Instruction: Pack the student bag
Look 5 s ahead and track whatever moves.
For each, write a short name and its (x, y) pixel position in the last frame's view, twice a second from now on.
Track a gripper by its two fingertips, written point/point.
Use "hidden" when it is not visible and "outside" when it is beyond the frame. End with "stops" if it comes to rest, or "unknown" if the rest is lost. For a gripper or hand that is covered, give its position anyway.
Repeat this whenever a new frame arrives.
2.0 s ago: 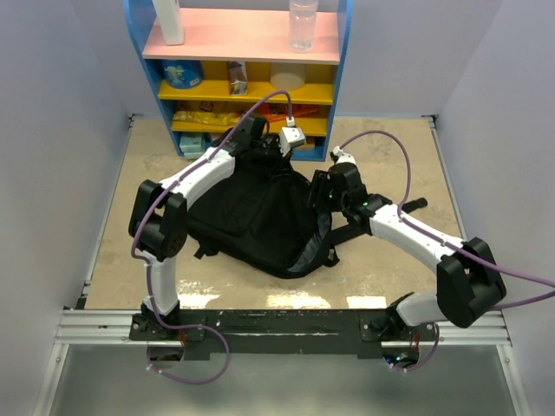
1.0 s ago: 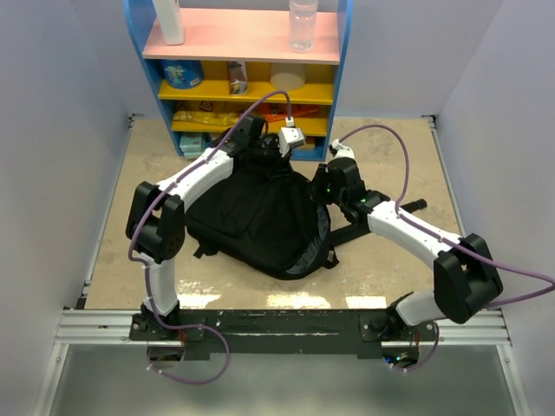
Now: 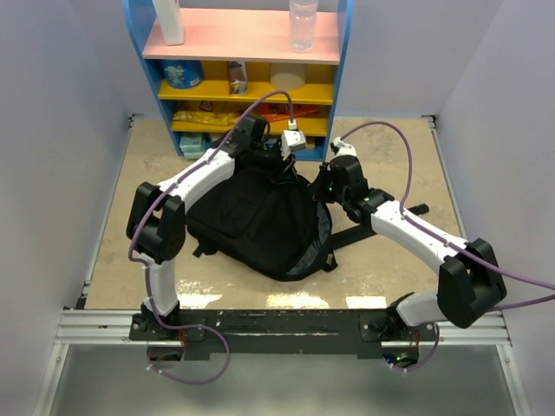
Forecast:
black backpack: (257, 218) (257, 218) (257, 218) (257, 218) (257, 218) (261, 218) (267, 216) (260, 211) (251, 213) (250, 215) (265, 226)
robot's left gripper: (296, 173)/(298, 180) (315, 179)/(315, 186) (307, 178)/(303, 192) (310, 172)/(306, 191) (309, 179)/(309, 179) (311, 175)/(311, 175) (316, 173)/(316, 173) (283, 150)/(287, 164) (254, 149)/(263, 171) (219, 148)/(229, 171) (186, 168)/(200, 187)
robot's right gripper: (311, 188)/(311, 188) (314, 189)/(314, 189) (317, 189)/(317, 189) (316, 189)/(316, 189) (318, 190)/(318, 190) (327, 195)/(327, 195) (336, 202)/(336, 202) (337, 209)/(337, 209) (326, 196)/(326, 196) (321, 188)/(321, 188) (321, 184)/(321, 184)

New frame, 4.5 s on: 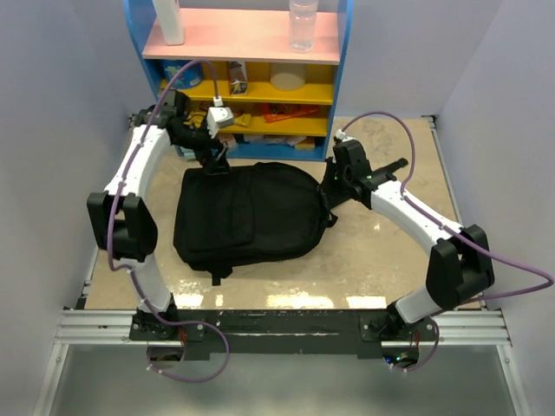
black backpack: (249, 214) (264, 225) (280, 236) (295, 246) (294, 246) (294, 246) (294, 246) (292, 243) (286, 238) (271, 237) (260, 237)
robot's left gripper: (223, 148)/(232, 170) (186, 168)/(200, 187) (217, 185)/(220, 205) (238, 206)/(235, 229) (284, 160)/(286, 188) (305, 162)/(309, 186) (318, 176)/(319, 189) (316, 182)/(316, 182) (294, 168)/(294, 168) (266, 168)/(266, 169) (229, 155)/(241, 172)
robot's right gripper: (322, 188)/(322, 188) (320, 185)/(320, 185) (323, 186)/(323, 186) (327, 185)/(327, 185) (327, 184)/(327, 184) (323, 182)/(323, 182) (323, 183)/(323, 183) (327, 182)/(327, 182) (338, 183)/(338, 183) (328, 183)/(328, 183) (305, 173)/(305, 173)

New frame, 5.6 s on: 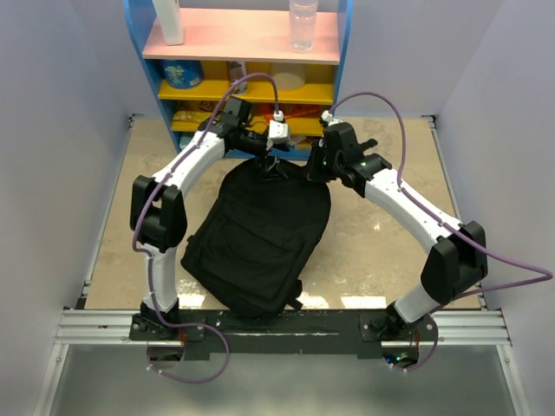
robot's left gripper: (289, 150)/(288, 177) (297, 163)/(296, 170) (296, 167)/(296, 167) (285, 157)/(285, 157) (268, 155)/(268, 155) (255, 147)/(258, 161) (308, 150)/(305, 173) (306, 166)/(305, 175) (308, 170)/(308, 170) (310, 169)/(310, 169) (306, 161)/(306, 167)
robot's right gripper: (303, 173)/(303, 173) (305, 177)/(305, 177) (306, 177)/(306, 177) (320, 176)/(320, 176) (320, 182)/(320, 182) (320, 188)/(320, 188) (321, 185)/(321, 185) (321, 185)/(321, 185) (324, 187)/(324, 187) (329, 190)/(329, 190) (336, 189)/(336, 189)

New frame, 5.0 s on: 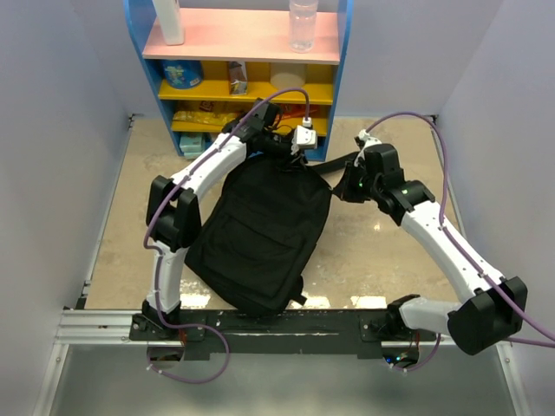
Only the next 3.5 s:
robot's left gripper: (306, 162)/(306, 168) (311, 150)/(311, 172) (325, 173)/(321, 185) (319, 174)/(319, 174) (304, 162)/(304, 162) (294, 156)/(294, 156) (284, 146)/(286, 162) (276, 129)/(287, 154)
robot's right gripper: (336, 190)/(336, 190) (337, 189)/(337, 189) (337, 189)/(337, 189) (331, 186)/(331, 186) (319, 189)/(319, 189) (322, 201)/(322, 201) (313, 201)/(327, 202) (323, 169)/(351, 174)

